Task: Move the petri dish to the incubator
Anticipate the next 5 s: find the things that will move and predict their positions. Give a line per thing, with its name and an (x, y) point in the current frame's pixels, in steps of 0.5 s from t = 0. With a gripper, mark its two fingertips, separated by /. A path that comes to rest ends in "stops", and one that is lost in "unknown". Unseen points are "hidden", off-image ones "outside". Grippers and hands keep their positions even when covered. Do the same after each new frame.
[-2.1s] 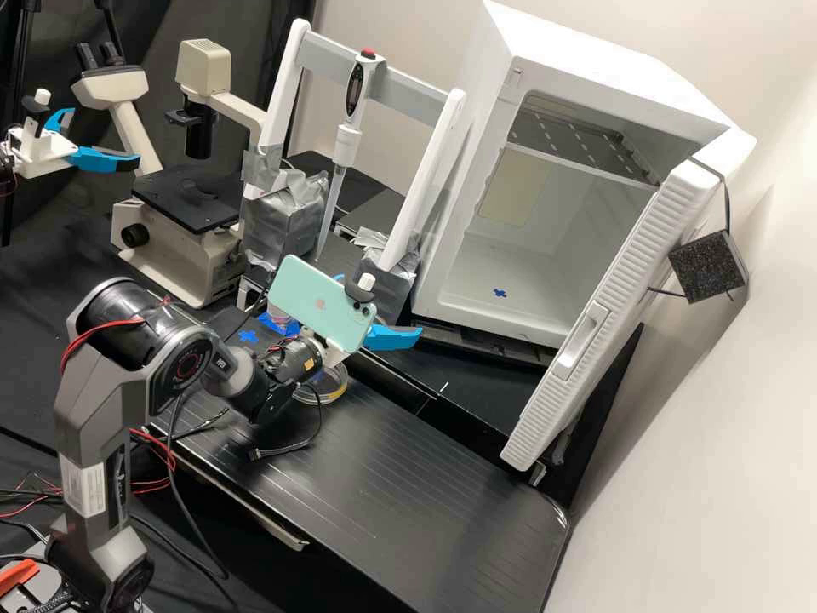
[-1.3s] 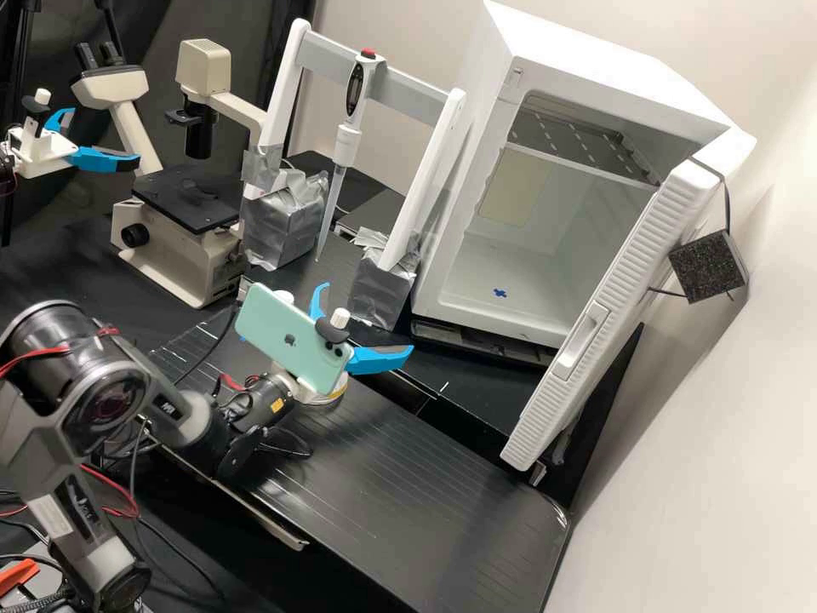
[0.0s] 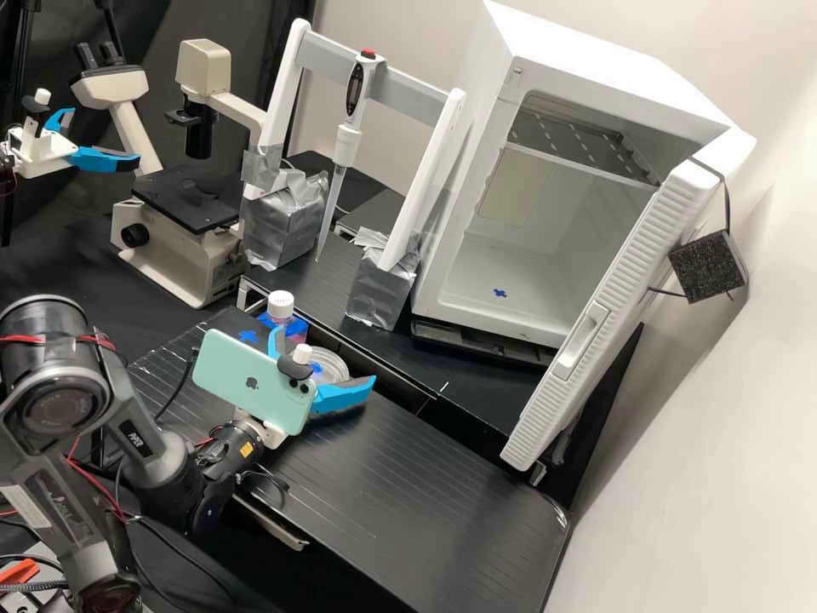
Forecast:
robot's right gripper: (368, 388)/(282, 338) (374, 380)/(285, 328) (359, 394)/(268, 347) (360, 396)/(270, 348) (364, 393)/(275, 349) (368, 390)/(278, 345) (373, 391)/(285, 347) (367, 388)/(277, 346) (356, 375)/(290, 346) stops

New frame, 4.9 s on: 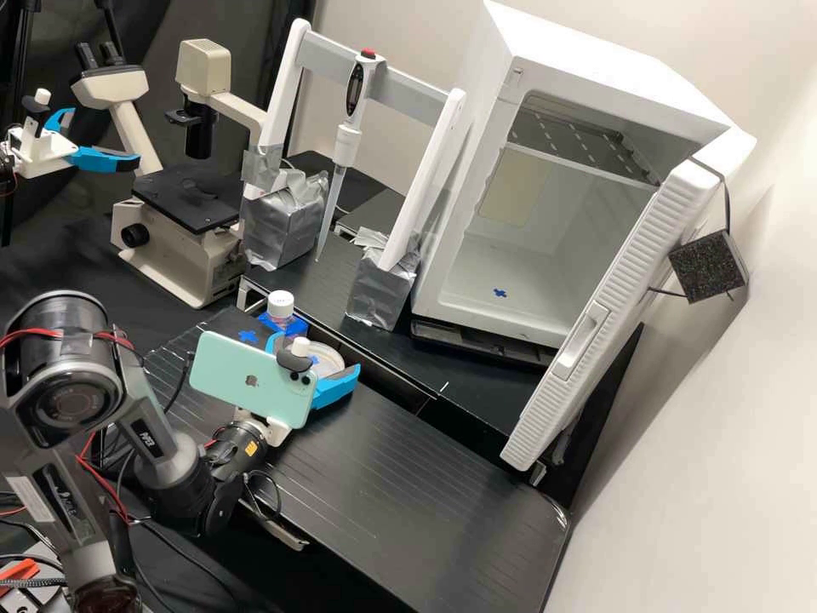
robot's right gripper: (353, 372)/(287, 343) (339, 372)/(270, 343) (342, 372)/(273, 341) (348, 385)/(254, 342) (354, 387)/(260, 345) (344, 393)/(247, 355) (342, 396)/(248, 353) (344, 386)/(247, 350) (346, 381)/(250, 346) (333, 368)/(264, 344) (333, 368)/(263, 344)

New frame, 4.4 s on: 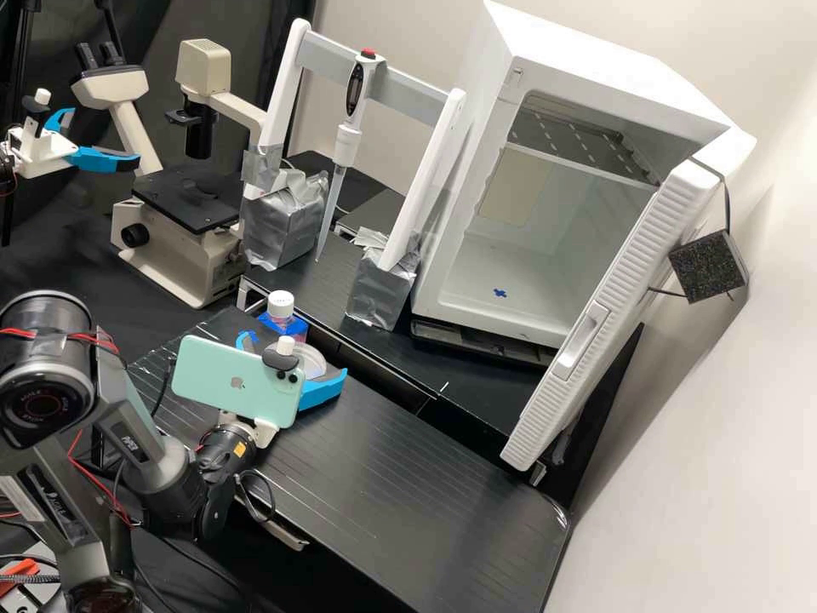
clear petri dish: (297, 370) (297, 369) (297, 368) (333, 361) (423, 345) (469, 322) (488, 294) (499, 292) (501, 296) stops
robot's right gripper: (334, 369)/(265, 344) (333, 368)/(263, 344) (331, 369)/(262, 344) (354, 370)/(288, 334) (445, 377)/(393, 327) (519, 320)/(468, 275) (539, 303)/(491, 263) (534, 306)/(484, 269) (545, 319)/(477, 268) (540, 316)/(470, 268) (538, 333)/(467, 280)

